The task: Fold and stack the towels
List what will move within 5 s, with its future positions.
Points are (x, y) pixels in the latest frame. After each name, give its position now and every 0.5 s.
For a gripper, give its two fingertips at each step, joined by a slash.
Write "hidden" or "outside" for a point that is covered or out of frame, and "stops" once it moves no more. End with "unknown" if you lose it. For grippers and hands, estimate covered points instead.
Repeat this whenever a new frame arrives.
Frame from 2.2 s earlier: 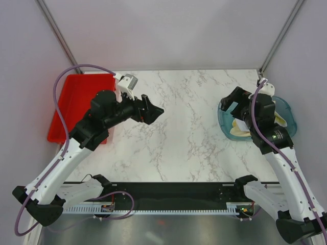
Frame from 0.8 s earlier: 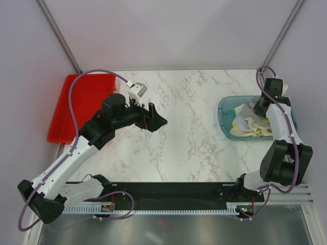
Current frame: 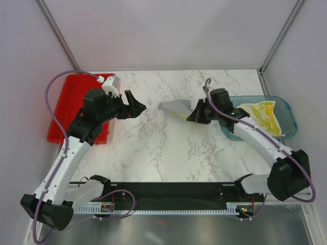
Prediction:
grey and yellow-green towel: (176, 109) (183, 129) (184, 131) (185, 130) (186, 130) (186, 130) (186, 130) (186, 120) (185, 101) (185, 104) (185, 123)
robot's left gripper: (131, 107)/(145, 106) (138, 120)/(149, 118) (154, 130)/(163, 129) (163, 137)/(166, 137) (165, 136)/(165, 136) (160, 136)/(167, 135) (161, 138)/(167, 138) (165, 138)/(165, 138) (165, 101)/(165, 101) (158, 98)/(158, 98) (153, 102)/(153, 102)
robot's right gripper: (188, 119)/(188, 119) (189, 133)/(195, 133) (186, 136)/(192, 136) (184, 123)/(190, 123) (178, 106)/(186, 106) (177, 109)/(184, 110) (178, 109)/(185, 110) (180, 109)/(184, 109) (194, 80)/(194, 80) (219, 81)/(219, 81) (215, 88)/(215, 88)

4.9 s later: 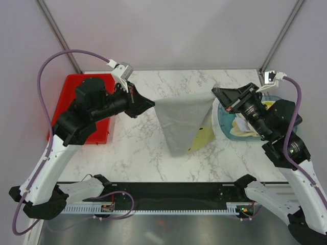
grey and yellow-green towel: (187, 121) (176, 133) (178, 126) (179, 119) (174, 112) (174, 112) (173, 113) (169, 114) (169, 114) (169, 115) (170, 118)
robot's left gripper: (153, 102)/(153, 102) (144, 122)/(144, 122) (153, 89)/(153, 89) (147, 79)/(147, 79) (141, 76)/(152, 75) (172, 135)/(181, 138) (154, 145)/(164, 145) (145, 140)/(156, 139) (145, 151)/(154, 149) (148, 148)/(153, 146) (149, 153)/(150, 153)
robot's right gripper: (215, 88)/(215, 88) (211, 106)/(211, 106) (207, 71)/(207, 71) (184, 75)/(184, 75) (184, 69)/(192, 72) (200, 96)/(204, 96) (199, 122)/(202, 121) (188, 139)/(192, 137) (190, 144)/(197, 144) (191, 145)/(193, 145) (195, 154)/(195, 154)

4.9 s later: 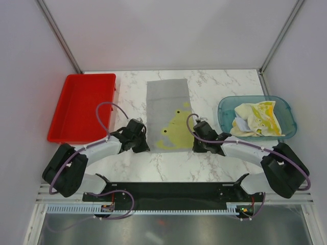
grey and yellow-green towel: (170, 116) (173, 123) stops
robot's left gripper: (149, 149)/(149, 149) (142, 154)/(152, 151) (142, 82)/(151, 80) (148, 90)/(156, 89) (147, 87)/(154, 85) (151, 87)/(156, 85) (153, 87)/(155, 86) (154, 86)/(154, 86) (154, 86)/(154, 86) stops
robot's right gripper: (194, 149)/(194, 149) (192, 154)/(199, 154) (191, 85)/(197, 85) (189, 88)/(194, 89) (187, 84)/(191, 85) (187, 83)/(191, 84) (188, 83)/(192, 84) (190, 84)/(194, 85) (190, 85)/(193, 85) (190, 86)/(190, 86) (193, 87)/(193, 87)

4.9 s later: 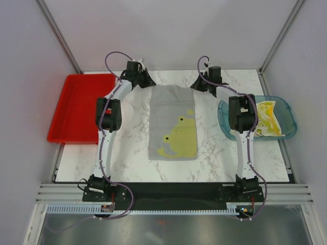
grey and yellow-green towel: (173, 124) (173, 122) (173, 129) (173, 137) (173, 139) stops
robot's left gripper: (156, 84)/(156, 84) (158, 77)/(158, 77) (159, 99)/(159, 99) (157, 122)/(157, 122) (154, 140)/(154, 140) (153, 147)/(153, 147) (153, 143)/(153, 143) (141, 143)/(149, 143) (144, 140)/(151, 139) (154, 125)/(159, 125) (151, 123)/(156, 122)
robot's right gripper: (192, 87)/(192, 87) (196, 80)/(196, 80) (195, 99)/(195, 99) (196, 126)/(196, 126) (197, 140)/(197, 140) (195, 150)/(195, 150) (196, 154)/(198, 153) (194, 150)/(197, 150) (197, 153)/(200, 153) (192, 124)/(193, 124) (196, 122)/(197, 122)

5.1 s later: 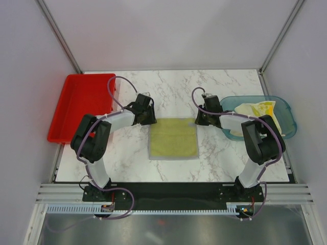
grey and yellow-green towel: (174, 139) (174, 139) (173, 138) (171, 137) (171, 137) (171, 137) (171, 137) (171, 135) (171, 132) (172, 128) (173, 127)
robot's left gripper: (151, 122)/(156, 121) (154, 114)/(161, 113) (156, 120)/(162, 119) (155, 113)/(162, 112) (147, 109)/(154, 110) (149, 112)/(155, 113) (150, 113)/(154, 114) (152, 116)/(152, 116) (152, 110)/(152, 110) (151, 108)/(151, 108) (150, 105)/(150, 105)
robot's right gripper: (196, 122)/(197, 122) (195, 117)/(197, 117) (192, 135)/(194, 135) (187, 126)/(194, 126) (191, 115)/(197, 114) (191, 118)/(195, 117) (192, 120)/(195, 119) (193, 118)/(193, 118) (193, 114)/(193, 114) (194, 107)/(194, 107) (194, 107)/(194, 107)

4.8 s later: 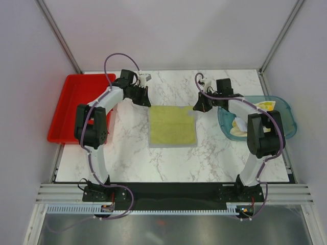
grey and yellow-green towel: (173, 127) (173, 128) (173, 129) (173, 133) (173, 135) stops
robot's left gripper: (150, 105)/(150, 105) (150, 108)/(150, 108) (151, 115)/(151, 115) (150, 124)/(150, 124) (150, 132)/(150, 132) (151, 136)/(151, 136) (144, 139)/(150, 140) (149, 135)/(155, 135) (151, 144)/(157, 144) (156, 129)/(162, 128) (153, 120)/(160, 119)
robot's right gripper: (194, 108)/(194, 108) (195, 108)/(195, 108) (194, 114)/(194, 114) (196, 125)/(196, 125) (195, 135)/(195, 135) (196, 139)/(196, 139) (195, 141)/(198, 141) (194, 136)/(197, 136) (188, 143)/(192, 144) (188, 138)/(192, 139) (190, 142)/(194, 143)

